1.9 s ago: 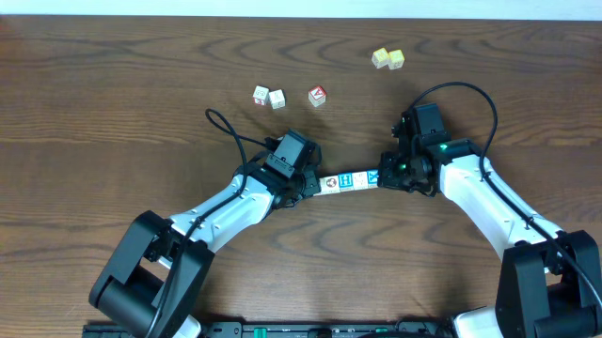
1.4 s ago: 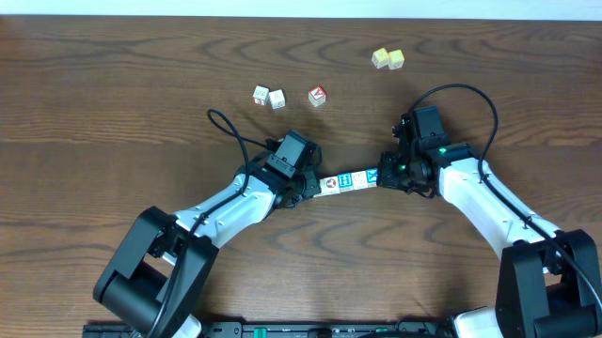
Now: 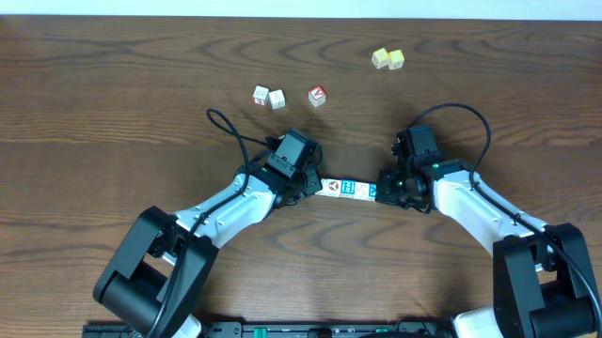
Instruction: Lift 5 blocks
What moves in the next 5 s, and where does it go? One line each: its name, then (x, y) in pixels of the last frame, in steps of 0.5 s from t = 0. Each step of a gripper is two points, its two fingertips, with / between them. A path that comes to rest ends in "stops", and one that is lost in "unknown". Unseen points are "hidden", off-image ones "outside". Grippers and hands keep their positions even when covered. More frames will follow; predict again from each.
robot's left gripper: (311, 182)/(312, 182) (309, 185)/(310, 184) (309, 186)/(311, 186) (310, 186)/(311, 186) (309, 187)/(310, 186) (308, 188)/(310, 188) (308, 191)/(309, 190) (308, 192)/(309, 192) (307, 196)/(308, 195) (303, 196)/(304, 195) (296, 198)/(297, 198)
robot's right gripper: (381, 192)/(381, 192) (380, 186)/(380, 186) (381, 183)/(381, 183) (381, 186)/(381, 186) (382, 186)/(382, 186) (382, 188)/(382, 188) (382, 190)/(382, 190) (382, 195)/(382, 195) (383, 196)/(383, 196) (386, 198)/(386, 198) (396, 201)/(396, 201)

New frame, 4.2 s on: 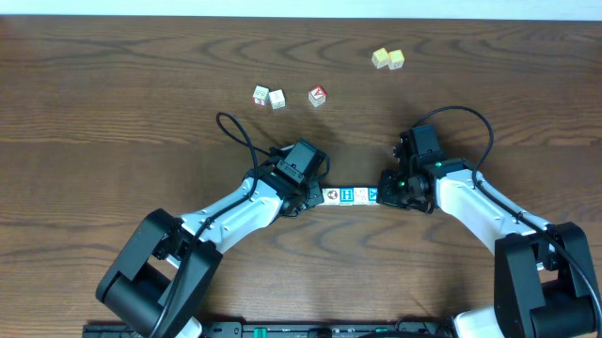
robot's left gripper: (306, 196)/(307, 195) (302, 195)/(304, 195) (273, 195)/(274, 194) (187, 201)/(218, 181) (170, 204)/(203, 182) stops
robot's right gripper: (383, 196)/(383, 196) (388, 199)/(388, 199) (404, 194)/(409, 196) (414, 192)/(461, 205) (409, 206)/(456, 218) (408, 206)/(454, 218) (409, 206)/(455, 218) (425, 196)/(473, 203) (410, 192)/(455, 185) (413, 197)/(462, 182) (425, 189)/(477, 179)

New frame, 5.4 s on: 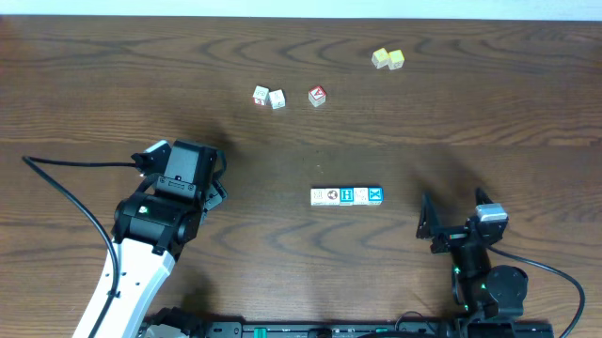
robot's left gripper: (169, 204)/(202, 181) (170, 204)/(202, 181) (170, 204)/(202, 181) (169, 205)/(202, 182) (149, 211)/(184, 189) (135, 213)/(176, 202) (151, 197)/(190, 194) (155, 188)/(194, 186) (160, 189)/(198, 187) (162, 194)/(199, 191) (162, 194)/(199, 191)

